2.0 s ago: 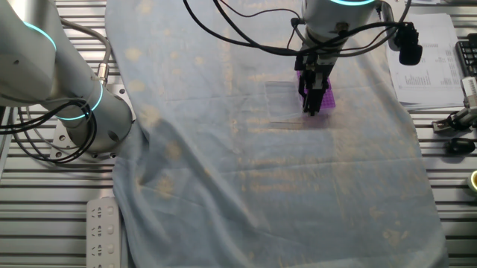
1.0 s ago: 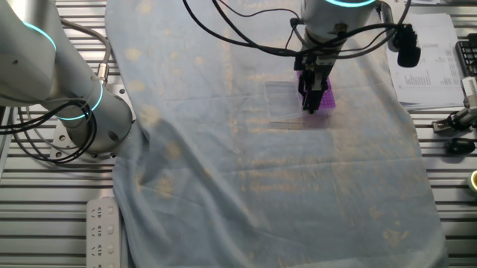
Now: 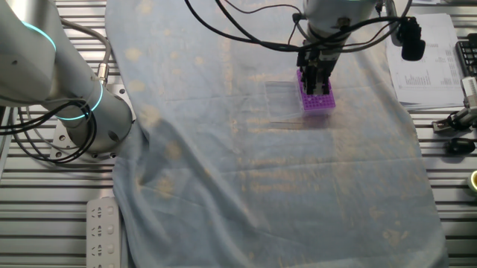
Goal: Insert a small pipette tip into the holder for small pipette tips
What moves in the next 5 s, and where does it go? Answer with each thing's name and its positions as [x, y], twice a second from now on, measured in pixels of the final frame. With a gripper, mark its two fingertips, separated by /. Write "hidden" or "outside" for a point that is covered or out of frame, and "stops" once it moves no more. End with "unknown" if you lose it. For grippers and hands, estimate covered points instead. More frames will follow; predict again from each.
gripper: [308, 89]/[308, 90] [308, 89]/[308, 89] [308, 89]/[308, 89] [308, 89]/[308, 89] [308, 89]/[308, 89] [307, 89]/[307, 89] [307, 89]/[307, 89] [308, 89]/[308, 89] [309, 87]/[309, 87] [312, 85]/[312, 85] [311, 81]/[311, 81]

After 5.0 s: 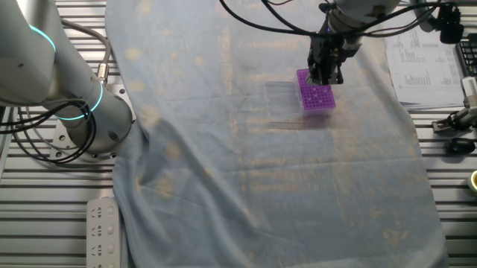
gripper: [311, 81]/[311, 81] [316, 75]/[316, 75] [321, 67]/[321, 67] [326, 56]/[326, 56] [328, 49]/[328, 49] [320, 54]/[320, 54] [321, 55]/[321, 55] [320, 56]/[320, 56] [321, 55]/[321, 55] [312, 43]/[312, 43] [310, 46]/[311, 47]

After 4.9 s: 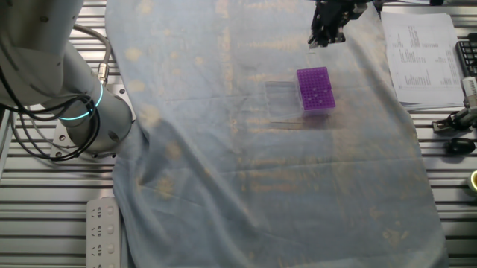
gripper: [311, 45]/[311, 45] [310, 43]/[312, 50] [310, 44]/[312, 50] [308, 45]/[310, 51] [308, 47]/[310, 53] [316, 44]/[318, 50] stops

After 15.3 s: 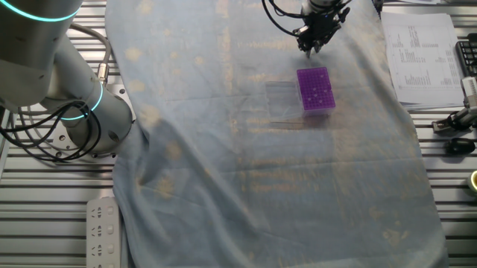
small clear pipette tip: [312, 56] [312, 56] [312, 56] [312, 57] [312, 51] [318, 55] [323, 59] [326, 66] [328, 76] [328, 84] [326, 87]
gripper: [308, 53]/[315, 51] [308, 54]/[315, 52] [308, 54]/[314, 52] [311, 53]/[312, 53] [313, 47]/[314, 47] [319, 53]/[319, 52] [324, 56]/[325, 56] [326, 60]/[327, 59] [328, 72]/[329, 72] [328, 80]/[329, 80] [323, 86]/[324, 86]

